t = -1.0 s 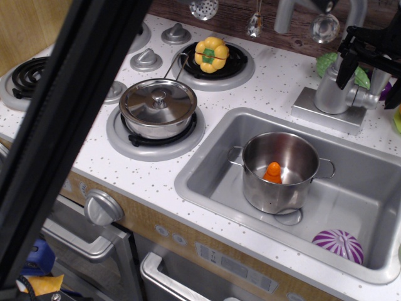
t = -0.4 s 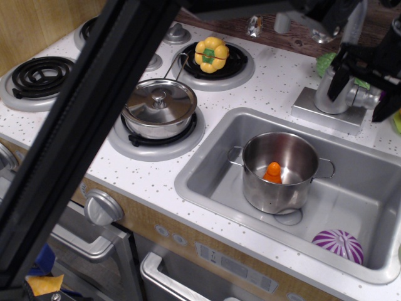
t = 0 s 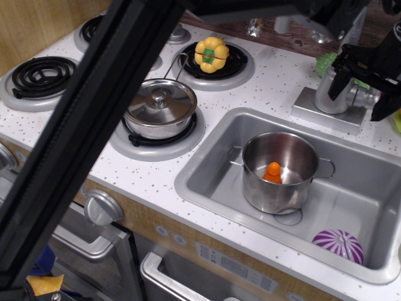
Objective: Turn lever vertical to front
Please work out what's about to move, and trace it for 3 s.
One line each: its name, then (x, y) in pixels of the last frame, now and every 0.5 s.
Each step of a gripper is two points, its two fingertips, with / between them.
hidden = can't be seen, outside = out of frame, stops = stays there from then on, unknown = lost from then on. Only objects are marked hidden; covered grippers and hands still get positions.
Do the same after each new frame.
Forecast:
silver faucet lever: (377, 84) (377, 84) (377, 84) (377, 86) (376, 87) (374, 93) (371, 100)
black robot gripper: (331, 100)/(374, 121) (350, 80)/(393, 101) (354, 72)/(397, 92) (356, 83)/(392, 96) (358, 94)/(387, 101) (358, 103)/(384, 107) (355, 111)/(381, 116)

